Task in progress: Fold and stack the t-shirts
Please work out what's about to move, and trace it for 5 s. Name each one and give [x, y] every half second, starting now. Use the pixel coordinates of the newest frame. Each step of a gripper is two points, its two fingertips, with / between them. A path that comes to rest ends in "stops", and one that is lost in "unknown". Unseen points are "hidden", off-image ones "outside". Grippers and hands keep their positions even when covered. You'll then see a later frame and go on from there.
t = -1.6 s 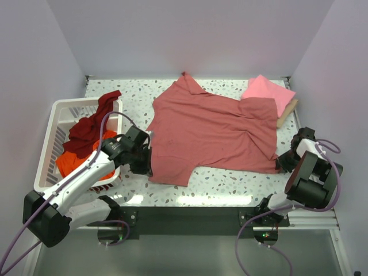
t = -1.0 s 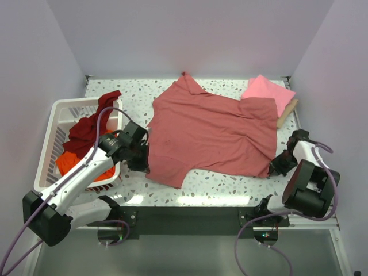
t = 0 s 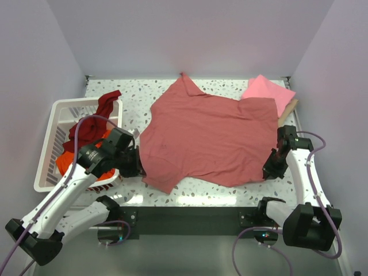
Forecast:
dusty red t-shirt: [207, 136] [209, 132] [210, 127] [210, 124] [210, 122] stops
robot's left gripper: [146, 174]/[146, 174] [154, 149]/[154, 149] [156, 122]/[156, 122] [150, 118]/[150, 118] [153, 111]/[153, 111] [155, 104]/[155, 104] [151, 96]/[164, 88] [152, 133]/[167, 130] [146, 133]/[159, 132] [150, 141]/[155, 141] [142, 135]/[152, 134]
robot's right gripper: [264, 178]/[264, 178] [263, 161]/[263, 161] [268, 146]/[268, 146] [272, 142]/[272, 142] [274, 138]/[274, 138] [275, 134]/[275, 134] [269, 125]/[284, 135] [263, 145]/[276, 155] [267, 150]/[280, 160] [273, 152]/[285, 163] [271, 156]/[283, 167]

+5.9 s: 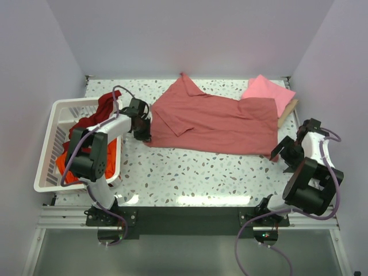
dusty red t-shirt: [210, 120] [210, 120] [209, 121] [209, 121] [209, 121] [209, 122] [209, 123] [208, 124] [208, 124] [207, 127] [205, 135]
robot's left gripper: [150, 141]/[151, 141] [147, 141]/[147, 141] [145, 141]/[145, 141] [144, 141]/[144, 141] [144, 141]/[144, 141] [141, 140]/[141, 140] [140, 141]/[140, 141] [145, 126]/[148, 126] [149, 128]/[151, 128] [152, 141]/[154, 141] [147, 151]/[149, 151]
robot's right gripper: [271, 160]/[283, 171] [272, 163]/[279, 169] [273, 161]/[276, 164] [268, 160]/[271, 163] [269, 162]/[269, 162] [282, 160]/[282, 160] [277, 156]/[286, 162] [256, 150]/[265, 156] [254, 151]/[263, 157] [254, 156]/[262, 162] [252, 172]/[260, 180]

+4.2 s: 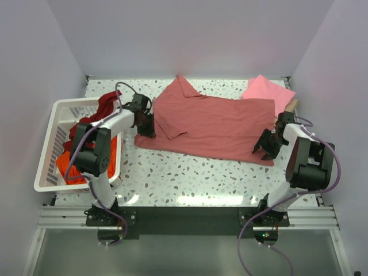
dusty red t-shirt: [208, 124] [206, 131] [204, 138] stops
robot's left gripper: [153, 137]/[155, 136] [149, 147]/[151, 147] [144, 149]/[153, 148] [160, 151]/[169, 150] [163, 147]/[170, 146] [168, 148]/[168, 148] [177, 139]/[177, 139] [182, 135]/[182, 135] [181, 121]/[193, 124] [155, 133]/[170, 132] [161, 133]/[173, 132]
robot's right gripper: [253, 153]/[261, 158] [252, 166]/[260, 173] [254, 168]/[263, 176] [257, 155]/[267, 163] [255, 152]/[265, 160] [255, 153]/[264, 160] [253, 154]/[263, 161] [252, 153]/[262, 160] stops

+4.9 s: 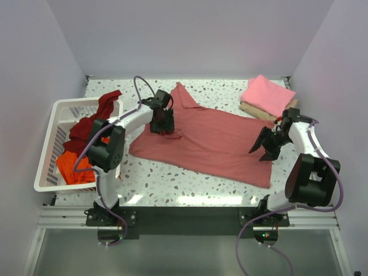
dusty red t-shirt: [204, 140] [204, 140] [204, 140] [204, 140] [203, 141] [200, 143] [199, 144] [199, 144] [199, 144] [199, 145] [199, 151]
robot's left gripper: [161, 133]/[172, 131] [163, 132]/[173, 130] [170, 119]/[180, 117] [170, 113]/[180, 111] [158, 136]/[168, 135] [150, 147]/[160, 145] [154, 138]/[168, 136] [167, 105]/[185, 103] [161, 129]/[177, 127] [159, 136]/[175, 134] [157, 141]/[173, 140]
robot's right gripper: [250, 153]/[259, 160] [250, 153]/[259, 160] [250, 153]/[259, 160] [250, 153]/[259, 160] [248, 153]/[257, 160] [250, 156]/[259, 162] [250, 161]/[259, 167] [254, 133]/[264, 139] [252, 139]/[261, 145] [253, 146]/[262, 152] [254, 157]/[264, 163]

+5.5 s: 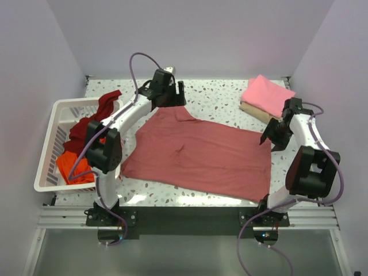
robot's left gripper: [171, 104]/[185, 102] [173, 109]/[185, 107] [173, 112]/[183, 111] [175, 115]/[182, 113] [176, 115]/[183, 114] [177, 117]/[184, 115] [180, 117]/[182, 116] [182, 117]/[182, 117] [184, 112]/[184, 112] stops
robot's right gripper: [261, 144]/[271, 150] [262, 143]/[271, 149] [262, 146]/[271, 151] [261, 146]/[270, 152] [261, 147]/[270, 153] [260, 148]/[269, 154] [260, 149]/[269, 154] [261, 143]/[269, 148] [270, 133]/[276, 137] [269, 133]/[274, 137] [269, 135]/[270, 136]

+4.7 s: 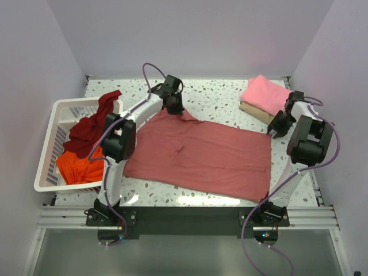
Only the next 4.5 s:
dusty red t-shirt: [199, 156] [199, 156] [199, 157] [197, 161] [197, 164] stops
robot's left gripper: [183, 113]/[183, 113] [182, 113]/[182, 113] [178, 114]/[178, 114] [169, 129]/[169, 129] [166, 142]/[166, 142] [163, 150]/[163, 150] [153, 145]/[171, 144] [154, 121]/[170, 118] [156, 129]/[172, 126] [156, 135]/[169, 132]
robot's right gripper: [268, 133]/[273, 137] [269, 135]/[269, 135] [269, 140]/[269, 140] [272, 148]/[272, 148] [272, 154]/[272, 154] [273, 157]/[273, 157] [268, 155]/[282, 161] [263, 147]/[276, 152] [260, 155]/[271, 160] [259, 157]/[269, 162]

